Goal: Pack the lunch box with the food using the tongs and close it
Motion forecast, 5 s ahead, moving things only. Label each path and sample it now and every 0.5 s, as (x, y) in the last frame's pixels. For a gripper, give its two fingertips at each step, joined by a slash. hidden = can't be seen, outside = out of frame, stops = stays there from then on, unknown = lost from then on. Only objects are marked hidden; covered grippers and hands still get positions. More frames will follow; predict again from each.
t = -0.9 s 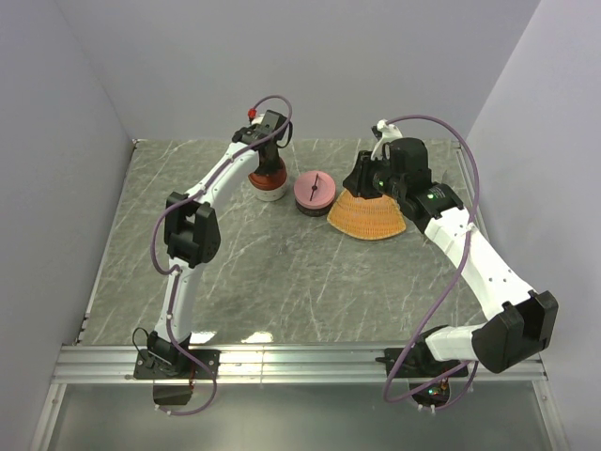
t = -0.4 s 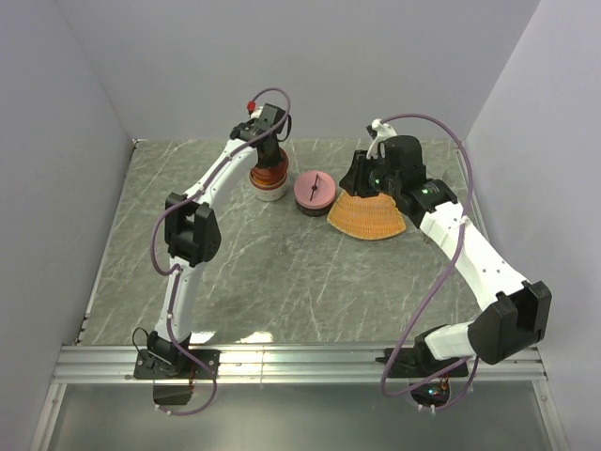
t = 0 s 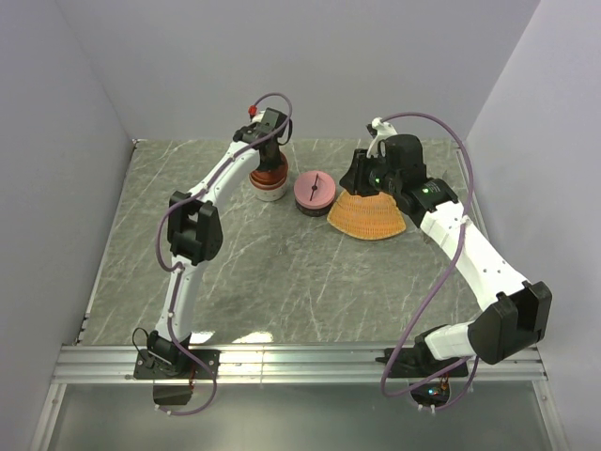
round brown lid: (269, 167) (266, 172) (263, 179) (261, 168) (259, 175) (259, 179) (261, 179) (261, 179) (261, 182) stops
round white lunch box: (269, 184) (266, 188) (263, 192) stops
robot's left gripper: (269, 170)/(270, 170) (266, 175)/(268, 174) (263, 180)/(265, 180) (261, 169)/(263, 169) (259, 177)/(261, 177) (260, 179)/(262, 179) (261, 179)/(263, 179) (262, 180)/(263, 180) (261, 185)/(263, 185) stops

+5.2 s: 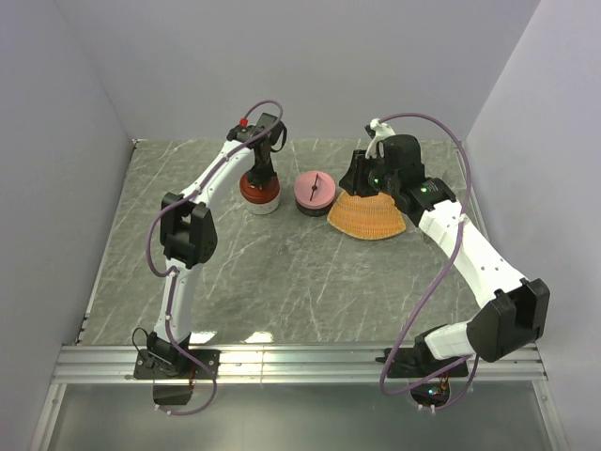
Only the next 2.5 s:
robot's left gripper: (260, 187)/(262, 187) (261, 188)/(262, 187) (260, 188)/(262, 187) (254, 188)/(273, 185) (236, 157)/(268, 148) (186, 172)/(220, 156)
robot's right gripper: (341, 182)/(347, 182) (341, 182)/(347, 182) (341, 182)/(347, 182) (341, 182)/(347, 182) (343, 181)/(350, 180) (389, 166)/(397, 167)

